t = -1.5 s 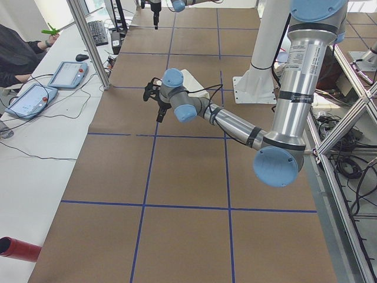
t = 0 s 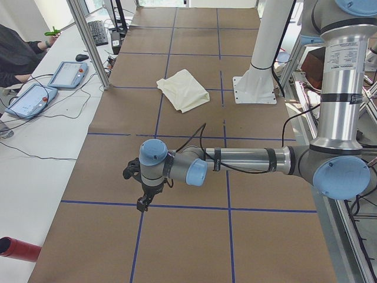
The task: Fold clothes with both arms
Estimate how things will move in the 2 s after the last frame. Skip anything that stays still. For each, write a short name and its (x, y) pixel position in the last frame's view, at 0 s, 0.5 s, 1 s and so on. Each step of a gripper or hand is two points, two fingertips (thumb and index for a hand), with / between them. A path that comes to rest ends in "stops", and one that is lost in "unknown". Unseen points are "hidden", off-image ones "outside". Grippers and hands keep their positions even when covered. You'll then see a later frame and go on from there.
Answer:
green-handled reacher tool: (57, 29) (50, 28) (43, 26) (38, 25) (34, 25)
human hand on the right: (55, 37)/(59, 34) (49, 33)/(54, 32) (43, 29)/(48, 29) (38, 27)/(43, 28) (34, 28)/(40, 28)
robot's left gripper: (146, 209)/(159, 192) (156, 208)/(166, 189) (168, 211)/(175, 191) (169, 211)/(175, 190) (168, 207)/(172, 186)

